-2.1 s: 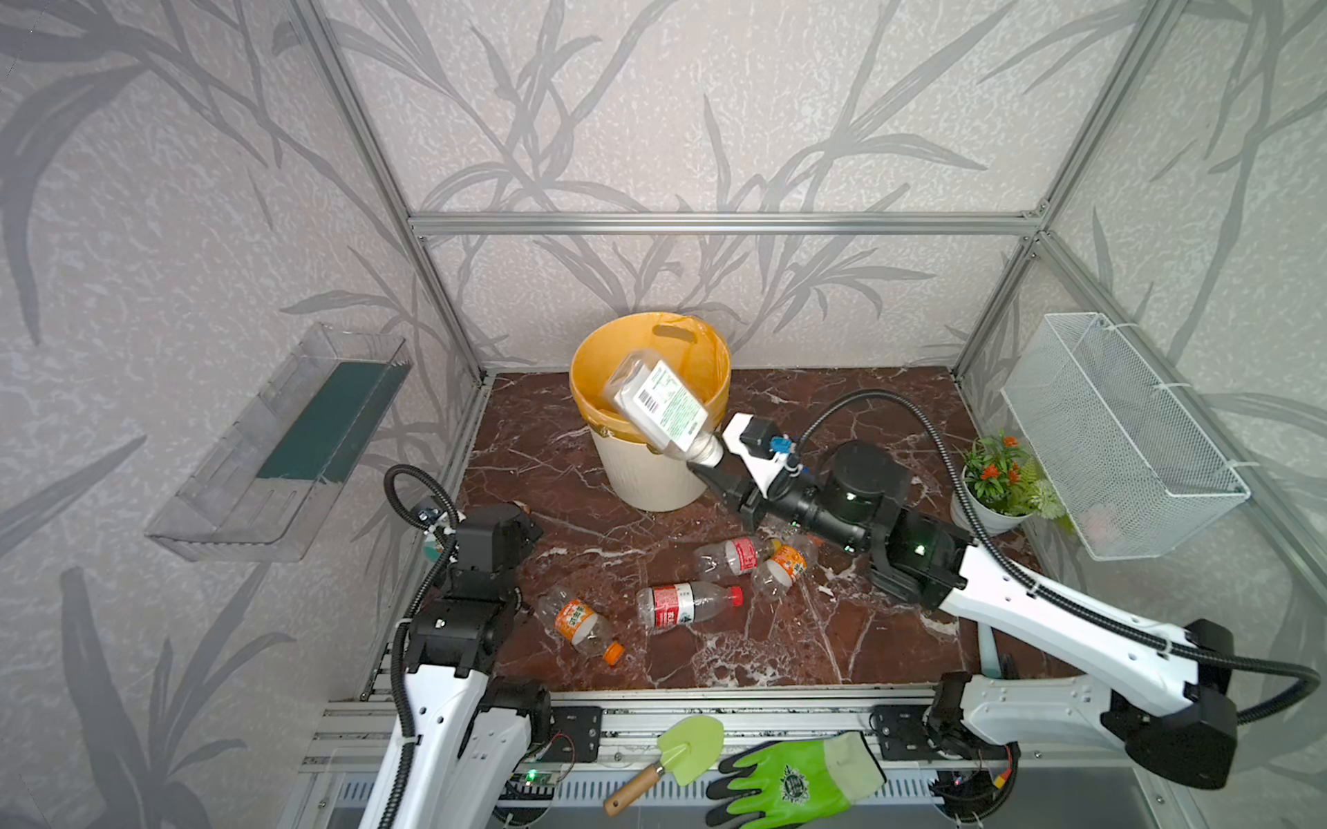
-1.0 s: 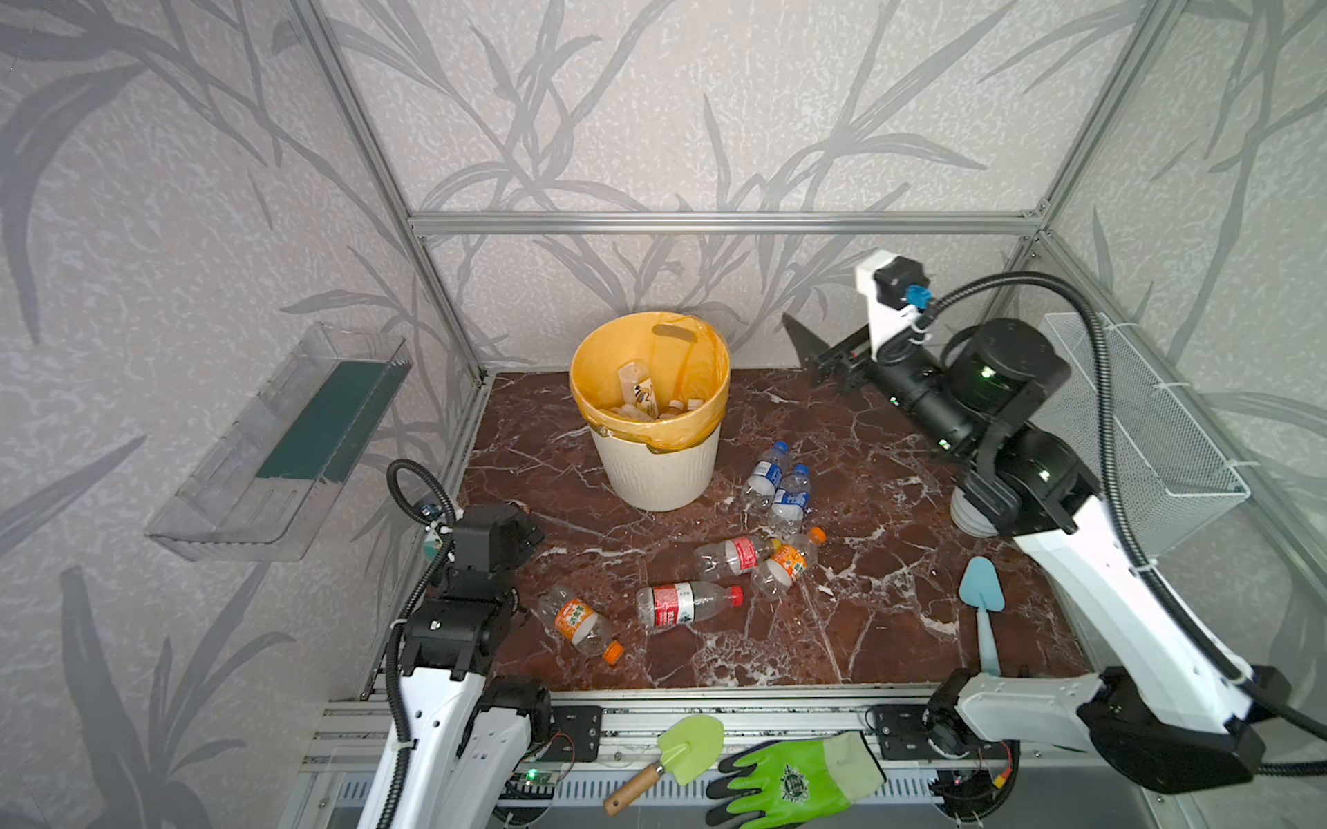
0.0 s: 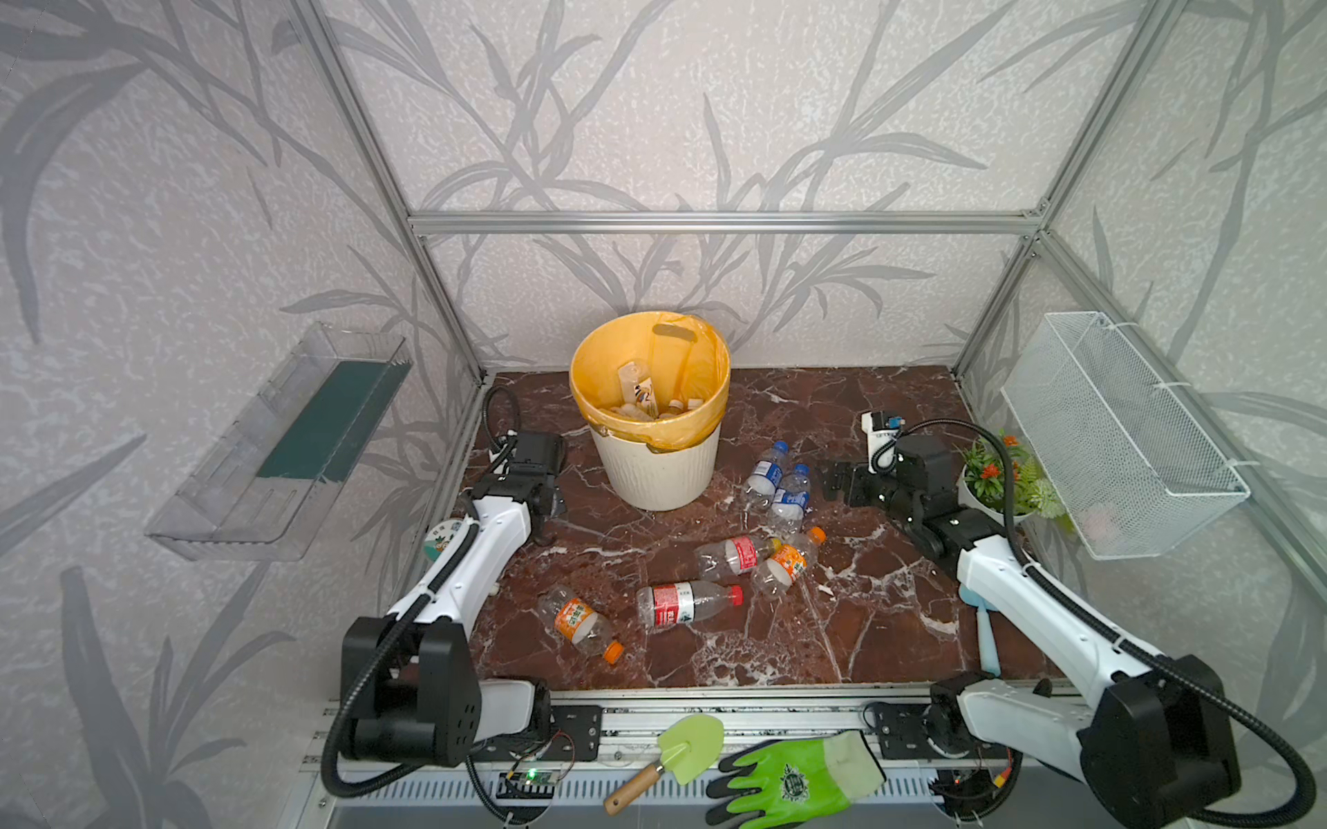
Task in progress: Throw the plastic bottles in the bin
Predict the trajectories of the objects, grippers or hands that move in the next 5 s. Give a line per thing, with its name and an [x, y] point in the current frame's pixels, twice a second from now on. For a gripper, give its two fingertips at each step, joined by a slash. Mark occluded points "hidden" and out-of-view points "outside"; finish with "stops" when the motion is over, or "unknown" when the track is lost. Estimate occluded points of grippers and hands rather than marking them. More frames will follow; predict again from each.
brown-label bottle: hidden [510, 541] [524, 548] [539, 543] [532, 508] [488, 416] [535, 355] [670, 389] [676, 408] stops
left gripper: [518, 504]/[556, 506] [517, 518]/[556, 518] [516, 528]/[557, 525] [521, 527]/[558, 521] [516, 497]/[544, 487] [474, 425]/[499, 399] [505, 350]/[527, 312] [592, 355]/[611, 322] [554, 416]/[575, 392] [545, 516]/[578, 520] [574, 632]/[614, 595]

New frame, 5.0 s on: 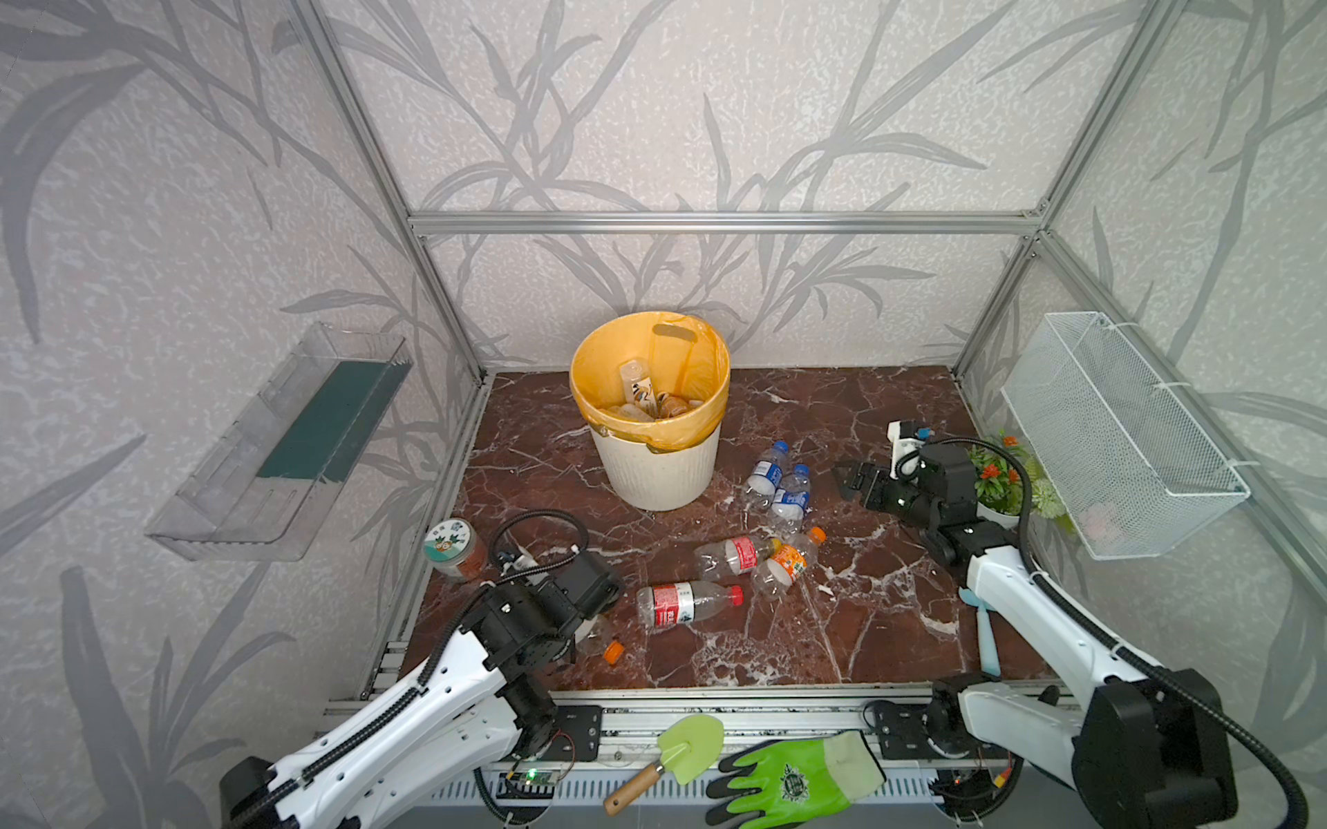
orange-label bottle: [581, 626] [581, 626] [577, 628] [564, 570] [533, 433] [540, 343] [648, 385] stops
left gripper: [574, 632]/[614, 595] [570, 640]/[605, 609] [566, 640]/[596, 611] [554, 583]/[583, 556] [522, 450]/[552, 423] [538, 337]/[569, 307] [612, 309]/[639, 281] [580, 332]/[603, 282] [603, 421]/[632, 390] [548, 479]/[578, 460] [539, 485]/[572, 471]
right gripper: [836, 466]/[844, 495] [836, 468]/[844, 497] [836, 468]/[844, 497] [833, 469]/[841, 497] [825, 470]/[833, 497] [832, 467]/[841, 496] [837, 463]/[846, 492] [828, 465]/[838, 495] [811, 479]/[817, 506] [790, 491]/[799, 516] [785, 490]/[796, 515]

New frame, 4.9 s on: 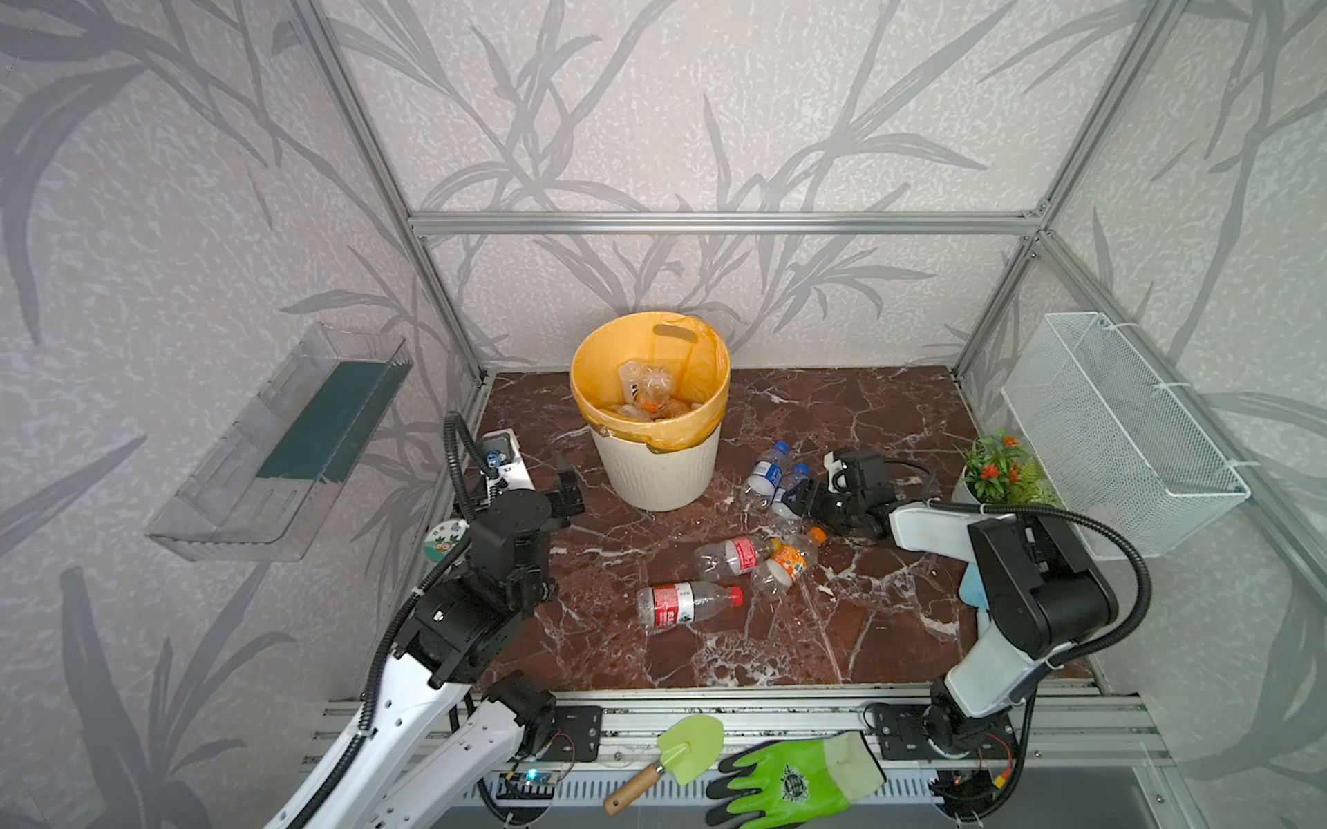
blue-cap water bottle: [788, 499] [786, 493] [788, 499] [788, 499] [787, 499] [781, 496] [799, 475] [858, 323] [683, 371] [637, 413] [637, 414]
blue-cap water bottle: [765, 475] [757, 477] [728, 468] stops
left gripper: [539, 485]/[572, 470] [539, 487]/[572, 473] [535, 489]/[568, 475] [536, 488]/[570, 473] [537, 489]/[570, 475] [535, 491]/[569, 477] [533, 496]/[568, 483] [528, 506]/[563, 493] [530, 511]/[567, 499] [535, 510]/[572, 498] [580, 520]/[615, 513]
right gripper: [786, 491]/[796, 516] [784, 487]/[796, 512] [804, 481]/[813, 508] [790, 481]/[797, 506] [777, 490]/[789, 513] [768, 500]/[791, 499] [785, 483]/[812, 471] [830, 333]/[858, 364] [671, 351]/[698, 384] [732, 323]/[757, 369] [808, 414]/[819, 442]

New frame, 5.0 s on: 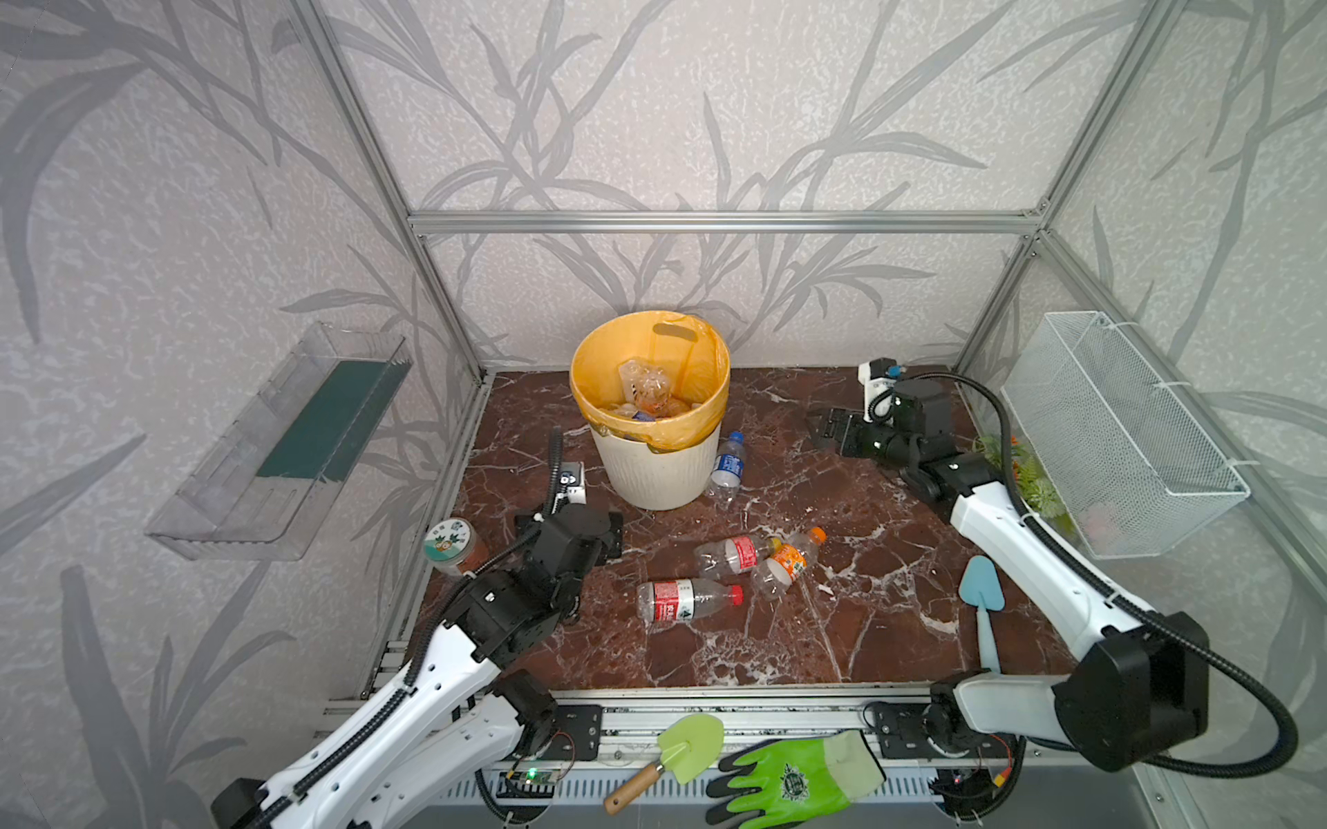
red-cap cola bottle: [686, 603] [686, 603] [686, 603] hidden hidden hidden [688, 535] [650, 408] [653, 359] [661, 373] [661, 373]
left gripper: [583, 520]/[618, 514] [654, 553]/[685, 556] [680, 584]/[689, 626] [682, 590]/[688, 643] [682, 594]/[689, 640] [677, 584]/[693, 627] [667, 535]/[701, 554] [629, 418]/[668, 432] [634, 369]/[674, 378] [581, 361]/[616, 335] [586, 428]/[621, 410]
right gripper: [813, 421]/[823, 448] [838, 455]/[847, 484] [842, 455]/[848, 484] [842, 456]/[848, 483] [844, 458]/[850, 485] [844, 458]/[850, 485] [844, 456]/[850, 485] [844, 455]/[851, 484] [844, 452]/[852, 483] [845, 472]/[852, 497] [805, 530]/[816, 557]

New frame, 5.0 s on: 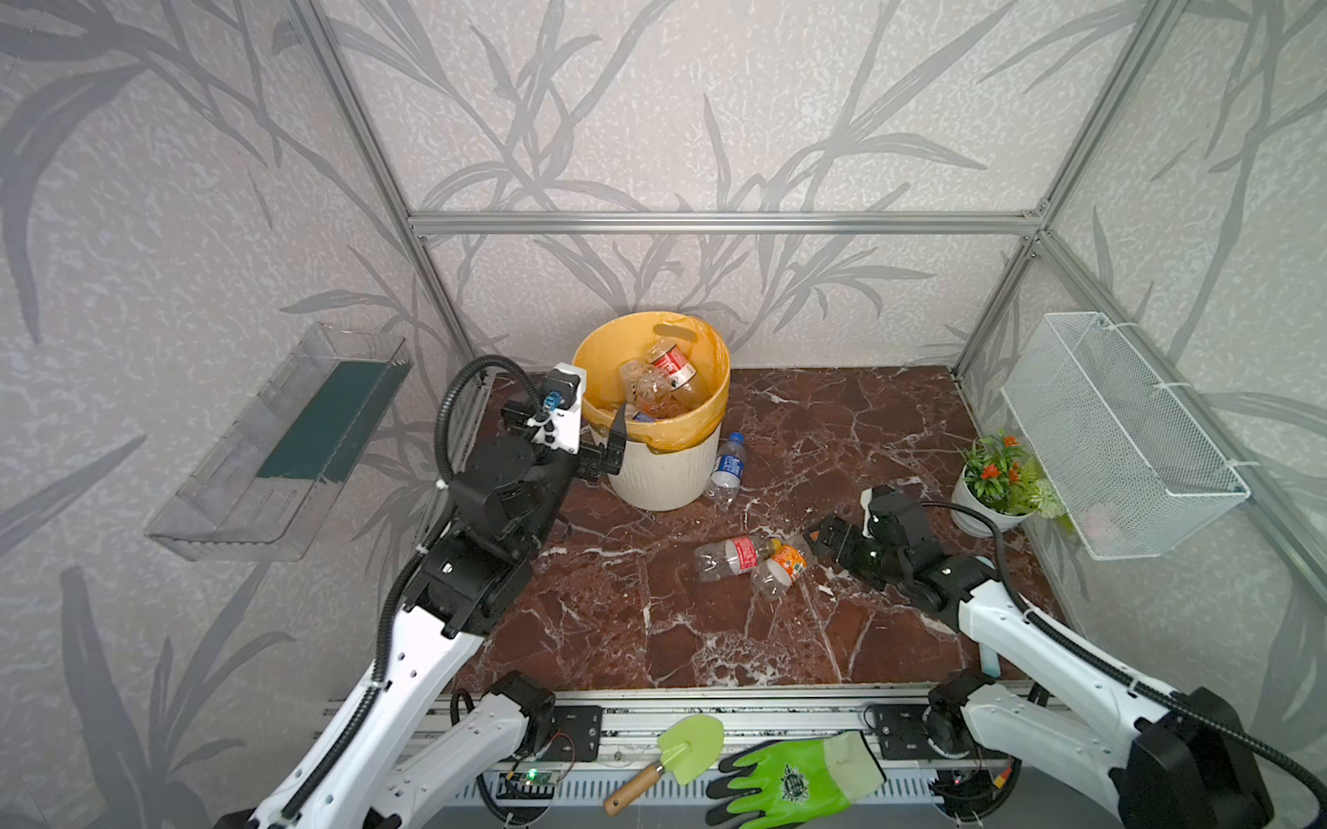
orange-label bottle: [786, 564] [786, 564] [786, 566] [788, 558] [828, 452] [784, 345] [671, 344] [612, 371] stops
left gripper: [587, 425]/[622, 406] [568, 468]/[601, 458] [560, 479]/[593, 470] [560, 491]/[593, 483] [556, 498]/[591, 490] [549, 509]/[584, 499] [548, 516]/[582, 507] [556, 520]/[591, 510] [620, 535]/[655, 535] [699, 541]/[726, 560] [714, 542]/[739, 570]
right gripper: [807, 528]/[817, 555] [784, 545]/[800, 572] [773, 545]/[798, 574] [775, 545]/[800, 570] [815, 445]/[837, 475] [768, 342]/[790, 380] [713, 303]/[736, 346] [786, 301]/[804, 354] [821, 458]/[827, 483] [836, 493]/[844, 520] [845, 492]/[853, 519]

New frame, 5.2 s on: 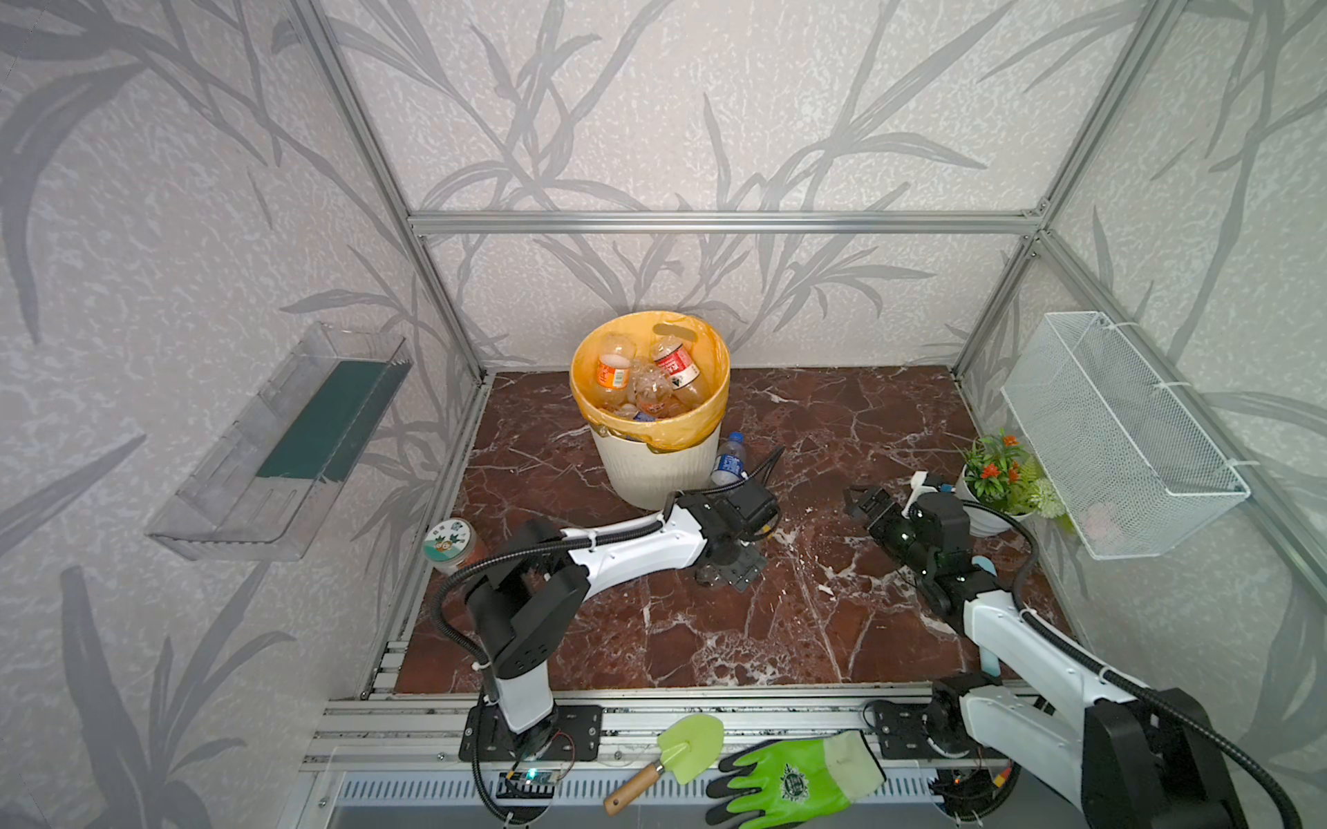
yellow-cap red-label bottle: [734, 555] [734, 553] [726, 499] [695, 430] [648, 384] [629, 387] stops
left gripper: [719, 543]/[744, 574] [722, 543]/[744, 573] [708, 500]/[735, 522] [679, 436]/[711, 450] [645, 382]/[680, 391] [619, 392]/[655, 389] [573, 448]/[608, 435] [530, 510]/[566, 497] stops
right gripper: [848, 491]/[856, 518] [848, 491]/[856, 518] [846, 489]/[854, 516] [844, 484]/[852, 512] [844, 480]/[852, 508] [835, 476]/[844, 503] [800, 466]/[808, 491] [746, 457]/[756, 482] [722, 457]/[740, 479] [727, 463]/[751, 477] [742, 464]/[765, 477]

